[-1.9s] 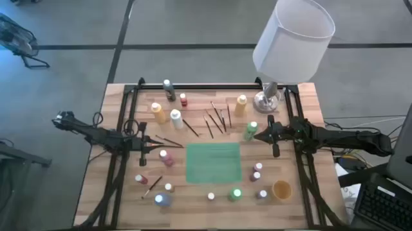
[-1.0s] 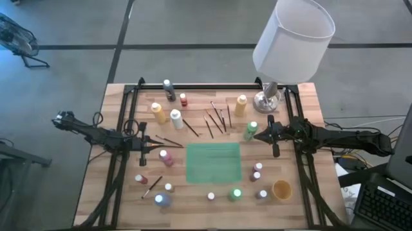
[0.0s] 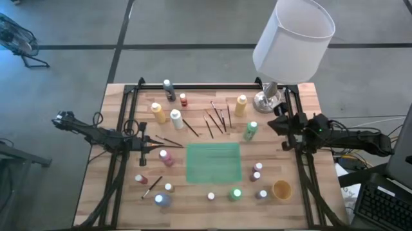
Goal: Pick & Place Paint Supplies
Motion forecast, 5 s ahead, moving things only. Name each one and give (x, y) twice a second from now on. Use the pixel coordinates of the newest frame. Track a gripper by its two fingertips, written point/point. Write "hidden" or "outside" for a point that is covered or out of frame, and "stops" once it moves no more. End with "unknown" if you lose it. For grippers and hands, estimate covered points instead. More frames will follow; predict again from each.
green paint bottle: (250, 131) (250, 131) (250, 131) (250, 131) (250, 131) (250, 131) (250, 131) (251, 131) (251, 130) (248, 130) (240, 135)
robot's right gripper: (266, 122)/(266, 122) (250, 122)/(250, 121) (238, 135)/(238, 135) (258, 129)/(258, 129) (257, 129)/(262, 122) (252, 132)/(258, 122) (249, 128)/(255, 120) (249, 126)/(254, 120) (250, 125)/(252, 121) (247, 121)/(250, 117) (241, 132)/(242, 127)

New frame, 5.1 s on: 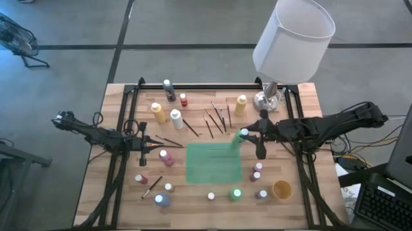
green paint bottle: (239, 139) (234, 146) stops
robot's right gripper: (239, 136)/(240, 131) (231, 144)/(232, 139) (230, 146)/(231, 142) (232, 146)/(233, 141) (232, 142)/(233, 137) (230, 144)/(233, 134) (233, 140)/(236, 128) (242, 119)/(248, 110) (245, 107)/(252, 99) (244, 103)/(250, 97) (240, 104)/(247, 97)

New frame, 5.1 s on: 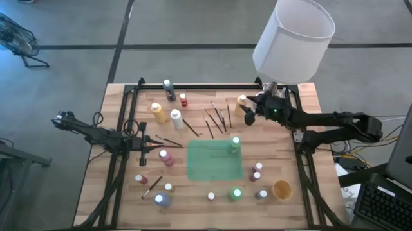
tan paint bottle: (241, 106) (241, 105) (243, 106) (244, 105) (243, 106) (236, 116) (229, 133) (231, 150) (236, 157) stops
robot's right gripper: (239, 104)/(246, 97) (236, 101)/(244, 94) (238, 99)/(244, 94) (240, 96)/(243, 94) (240, 97)/(243, 95) (233, 107)/(234, 103) (226, 133)/(226, 128) (230, 152)/(230, 147) (233, 153)/(233, 148) (229, 155)/(230, 151) (230, 155)/(230, 151)

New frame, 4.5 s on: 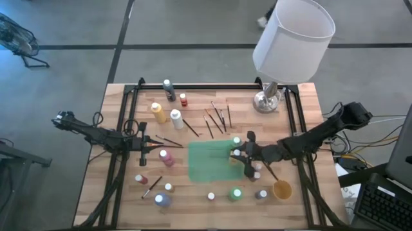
robot's right gripper: (229, 155)/(230, 151) (230, 155)/(230, 151) (230, 156)/(231, 148) (229, 158)/(231, 146) (232, 152)/(233, 138) (232, 124)/(236, 115) (224, 109)/(230, 102) (213, 103)/(221, 97) (220, 98)/(228, 95) (224, 96)/(232, 94) (222, 100)/(230, 97)

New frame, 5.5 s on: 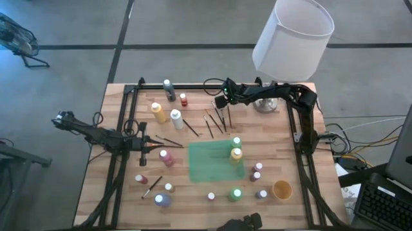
thin paintbrush: (229, 114) (229, 114) (229, 114) (230, 114) (231, 116) (227, 119) (233, 124) (249, 141) (266, 159) (284, 177) (285, 186)
robot's right gripper: (222, 100)/(230, 97) (225, 100)/(231, 98) (226, 100)/(228, 100) (227, 102)/(227, 102) (223, 103)/(223, 103) (216, 103)/(216, 103) (217, 110)/(217, 110) (240, 136)/(240, 136) (267, 163)/(267, 163) (288, 178)/(288, 178) (286, 187)/(286, 187)

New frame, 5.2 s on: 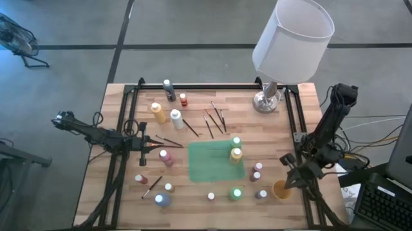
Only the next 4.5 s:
robot's right gripper: (284, 190)/(284, 190) (273, 192)/(273, 192) (275, 193)/(274, 193) (275, 195)/(273, 192) (279, 188)/(275, 179) (273, 157)/(275, 146) (272, 140)/(275, 132) (265, 130)/(268, 123) (244, 115)/(246, 108) (224, 103)/(228, 96)

